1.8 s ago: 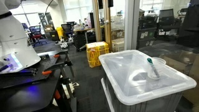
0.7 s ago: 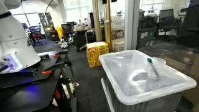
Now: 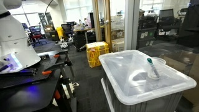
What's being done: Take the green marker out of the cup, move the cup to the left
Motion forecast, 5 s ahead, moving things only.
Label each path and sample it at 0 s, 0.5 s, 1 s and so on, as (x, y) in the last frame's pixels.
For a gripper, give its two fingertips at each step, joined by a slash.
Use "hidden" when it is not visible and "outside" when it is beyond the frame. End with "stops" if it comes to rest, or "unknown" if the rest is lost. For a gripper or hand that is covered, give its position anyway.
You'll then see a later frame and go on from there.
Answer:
gripper: outside (150, 1)/outside (157, 14)/(144, 7) (158, 27)/(146, 18) (153, 38)/(145, 26) (154, 40)/(149, 29) (154, 41)/(150, 29) (153, 43)/(149, 31) (152, 49)/(149, 37) (156, 53)/(152, 42) (156, 54)/(152, 44)

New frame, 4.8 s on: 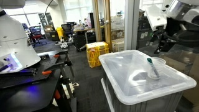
gripper: (156, 54)/(152, 43) (155, 56)/(152, 46) (153, 60)/(151, 50) (152, 61)/(150, 53) (152, 60)/(151, 56) (152, 61)/(152, 56) (152, 63)/(151, 58) (151, 62)/(151, 59) (152, 63)/(151, 59) (151, 64)/(151, 60) (150, 63)/(150, 61)

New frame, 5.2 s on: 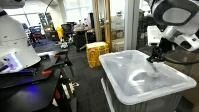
green marker: (152, 65) (154, 64) (155, 59) (150, 54) (146, 52) (142, 50) (141, 50) (139, 49) (136, 48) (132, 49) (131, 49)
gripper: (150, 63)/(150, 61) (152, 61)/(152, 59) (154, 56)/(153, 54) (148, 51)/(148, 48) (142, 47)/(141, 45) (138, 47)/(138, 45) (136, 47)/(136, 45) (135, 46)/(134, 45) (133, 45)/(132, 44) (129, 46)/(128, 45) (129, 47)/(127, 46)

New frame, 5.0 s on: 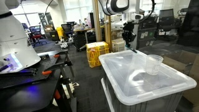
green marker: (131, 49) (130, 49) (128, 53) (126, 58) (124, 61) stops
gripper: (129, 47)/(127, 46) (129, 47)/(127, 46) (128, 47)/(124, 46) (129, 47)/(122, 45) (130, 47)/(123, 43) (130, 47)/(123, 44) (134, 46)/(127, 43) (138, 44)/(130, 42) (143, 43)/(135, 40) (150, 44)/(142, 41) (153, 47)/(147, 43)

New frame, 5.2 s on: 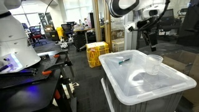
clear plastic cup: (154, 65) (154, 65) (154, 65) (154, 65) (154, 65) (154, 65) (154, 65) (156, 64) (153, 62) (147, 60) (138, 58)
gripper: (154, 51)/(148, 45) (156, 57)/(151, 50) (160, 60)/(155, 52) (160, 62)/(155, 54) (158, 64)/(154, 57) (158, 68)/(155, 61) (159, 66)/(158, 64) (159, 65)/(159, 64) (156, 63)/(156, 62) (149, 60)/(149, 60) (140, 57)/(140, 57)

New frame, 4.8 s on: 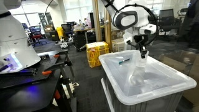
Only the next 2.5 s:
clear plastic cup: (141, 58) (134, 57) (131, 58) stops
gripper: (144, 58)/(143, 58) (135, 56)/(135, 56) (132, 56)/(131, 54) (132, 56)/(129, 51) (131, 52)/(127, 47) (129, 49)/(125, 45)

